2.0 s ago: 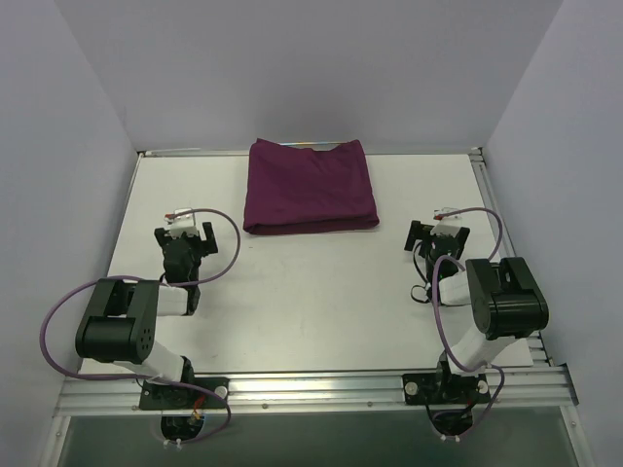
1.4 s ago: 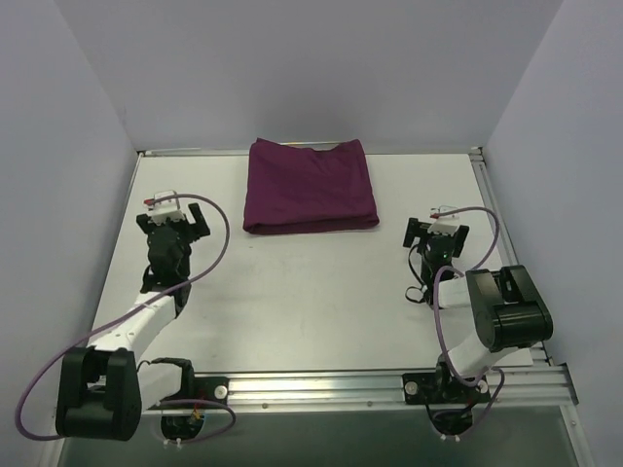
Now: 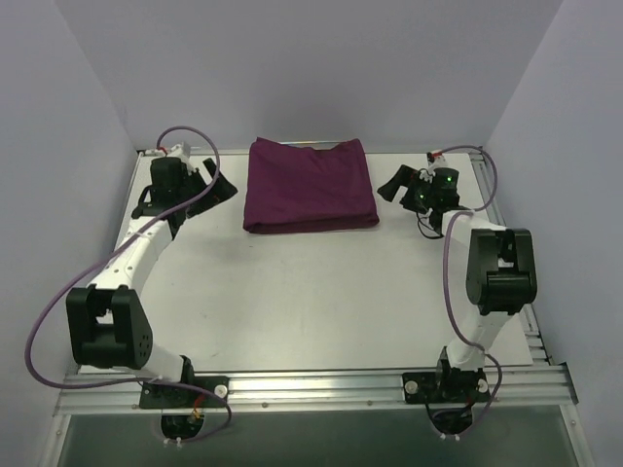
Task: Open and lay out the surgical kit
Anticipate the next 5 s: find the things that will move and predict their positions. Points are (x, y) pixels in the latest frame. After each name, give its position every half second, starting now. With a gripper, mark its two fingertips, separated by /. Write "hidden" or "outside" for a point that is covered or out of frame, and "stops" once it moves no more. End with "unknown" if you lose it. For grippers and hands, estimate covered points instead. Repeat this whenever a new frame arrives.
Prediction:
purple cloth wrap: (311, 188) (311, 188) (311, 188) (311, 188) (311, 193) (313, 209) (315, 219) stops
wire mesh instrument tray: (310, 180) (310, 180) (310, 180) (310, 180) (310, 185) (312, 201) (313, 210) stops
left gripper: (207, 160)/(236, 191) (224, 159)/(249, 189) (233, 160)/(257, 190) (250, 184)/(258, 192) (251, 190)/(258, 198) (253, 207)/(260, 214) (245, 196)/(266, 227) (231, 180)/(258, 212) (271, 195)/(294, 229) (304, 209)/(320, 244) (334, 223)/(336, 255)
right gripper: (380, 192)/(406, 167) (362, 190)/(385, 163) (351, 186)/(372, 159) (356, 189)/(362, 183) (358, 196)/(364, 189) (362, 214)/(368, 207) (354, 225)/(372, 196) (368, 230)/(387, 198) (373, 242)/(399, 211) (371, 244)/(401, 215) (371, 243)/(385, 231)

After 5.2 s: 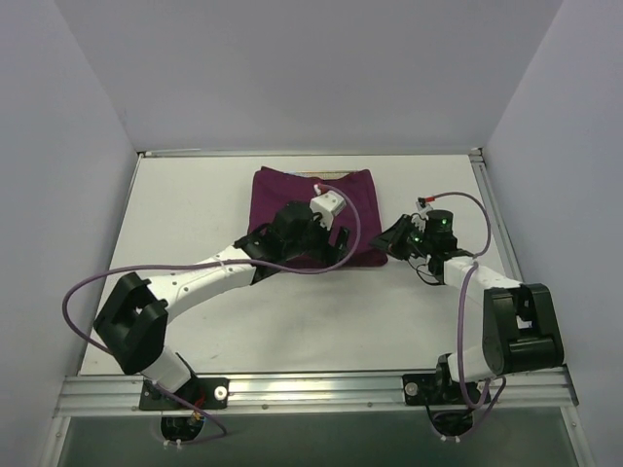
purple cloth wrap: (315, 220) (315, 220) (311, 219) (285, 218) (259, 221) (253, 221) (253, 221) (253, 221) (257, 219) (269, 214) (294, 220)
left gripper: (345, 229)/(341, 259) (359, 225)/(358, 242) (333, 212)/(335, 217) (170, 188)/(189, 193) (125, 203)/(164, 218) (168, 194)/(193, 226) (169, 195)/(194, 225) (170, 197)/(195, 227) (171, 197)/(196, 227) stops
right gripper: (371, 243)/(378, 239) (371, 231)/(392, 214) (370, 217)/(402, 187) (343, 210)/(368, 176) (286, 230)/(295, 194) (253, 244)/(251, 209) (246, 250)/(238, 216) (247, 247)/(239, 226) (283, 228)/(280, 224) (385, 187)/(385, 190) (449, 191)/(455, 186)

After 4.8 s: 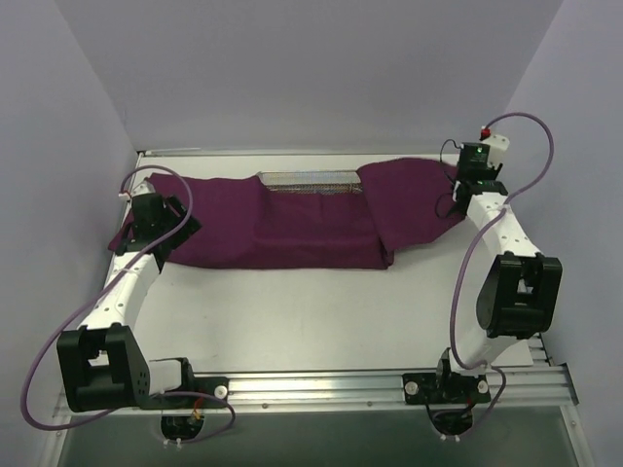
purple cloth wrap: (292, 219) (299, 221) (299, 221) (311, 225) (315, 226) (315, 226) (320, 225) stops
left gripper: (175, 197)/(200, 227) (178, 198)/(201, 227) (188, 200)/(212, 230) (209, 239)/(198, 258) (208, 241)/(188, 255) (188, 244)/(181, 249) (181, 256)/(174, 260) (183, 254)/(174, 259) (186, 232)/(175, 243) (191, 231)/(182, 242) (192, 229)/(182, 240)
right gripper: (457, 191)/(458, 198) (436, 193)/(450, 162) (435, 216)/(441, 221) (476, 233)/(482, 240) (431, 202)/(447, 172) (435, 218)/(441, 223) (432, 211)/(439, 216) (424, 202)/(432, 209) (396, 168)/(415, 177) (366, 167)/(381, 174) (369, 170)/(383, 178)

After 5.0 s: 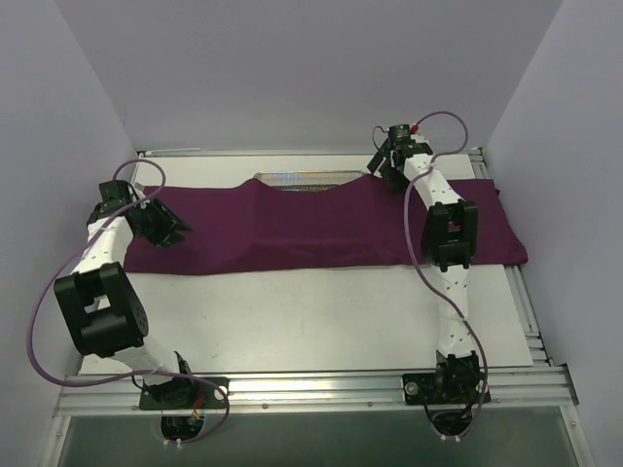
left gripper: (192, 229)/(182, 240) (191, 227)/(182, 237) (191, 228)/(182, 239) (191, 229)/(181, 241) (193, 228)/(184, 241) (207, 221)/(197, 237) (229, 185)/(217, 201) (245, 173)/(228, 186) (243, 185)/(225, 199) (238, 199)/(230, 203) (212, 222)/(207, 225)
right gripper: (369, 170)/(384, 178) (374, 175)/(379, 179) (376, 178)/(381, 181) (378, 180)/(383, 183) (388, 213)/(393, 218) (395, 254)/(399, 259) (391, 271)/(394, 276) (389, 274)/(393, 278) (390, 274)/(394, 278) (391, 271)/(395, 274) (398, 270)/(402, 274)

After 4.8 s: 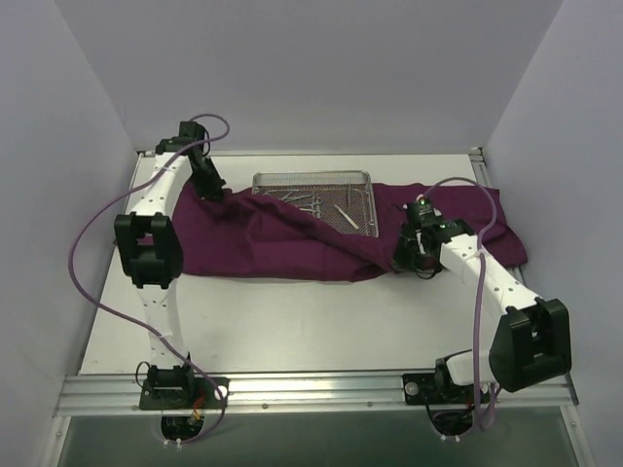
purple cloth wrap: (320, 233) (323, 235) (316, 249) (309, 263) (306, 270) stops
left gripper: (223, 197)/(217, 199) (193, 269)/(187, 273) (189, 256)/(179, 265) (185, 243)/(172, 257) (189, 233)/(176, 247) (201, 228)/(192, 235) (212, 223)/(205, 225) (210, 221)/(204, 222) (209, 221)/(203, 222) (212, 229)/(205, 231) (213, 234)/(206, 237)
right gripper: (393, 265)/(397, 269) (407, 279)/(412, 283) (406, 246)/(419, 257) (405, 213)/(427, 231) (407, 197)/(428, 215) (412, 199)/(425, 210) (417, 200)/(422, 205) (417, 195)/(422, 200) (418, 193)/(424, 197) (422, 203)/(429, 206) (422, 217)/(441, 223)

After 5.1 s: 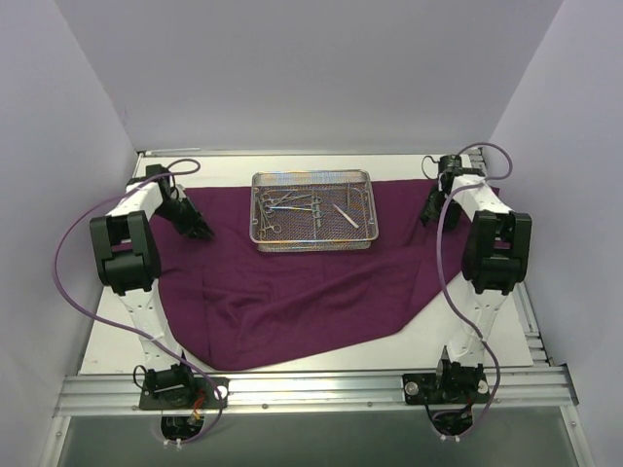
purple cloth wrap: (305, 267) (305, 267) (305, 267) (305, 267) (305, 267) (305, 267) (306, 268) (311, 271) (317, 273) stops
right gripper: (422, 220)/(445, 228) (420, 229)/(443, 236) (426, 234)/(438, 239) (422, 237)/(438, 241) (414, 239)/(441, 241) (417, 247)/(443, 251) (441, 263)/(449, 268) (454, 294)/(462, 301) (468, 264)/(493, 297) (448, 256)/(473, 276) (448, 255)/(468, 274)

